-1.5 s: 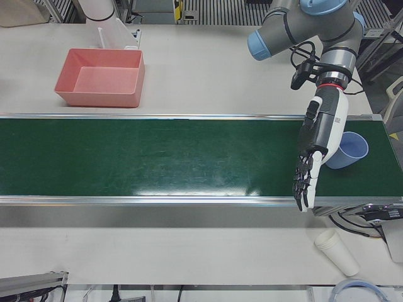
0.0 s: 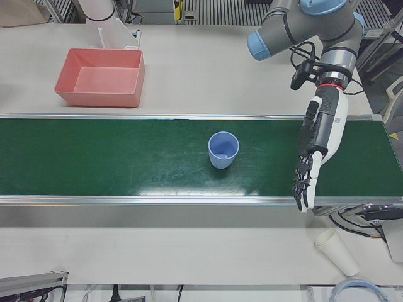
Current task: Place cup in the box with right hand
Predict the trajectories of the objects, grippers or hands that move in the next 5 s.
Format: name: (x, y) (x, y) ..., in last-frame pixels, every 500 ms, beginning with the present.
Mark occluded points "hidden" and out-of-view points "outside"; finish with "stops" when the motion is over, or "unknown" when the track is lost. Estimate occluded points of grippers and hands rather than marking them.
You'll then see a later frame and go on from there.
blue plastic cup: (223, 150) (178, 150) (132, 149) (89, 149) (55, 150) (20, 151) (0, 151) hidden hidden hidden hidden

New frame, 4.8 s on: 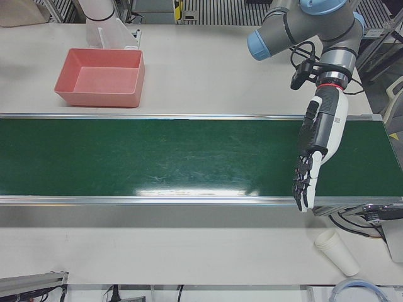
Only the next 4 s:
blue plastic cup: hidden hidden hidden (87, 67) (96, 89) (91, 90) stops

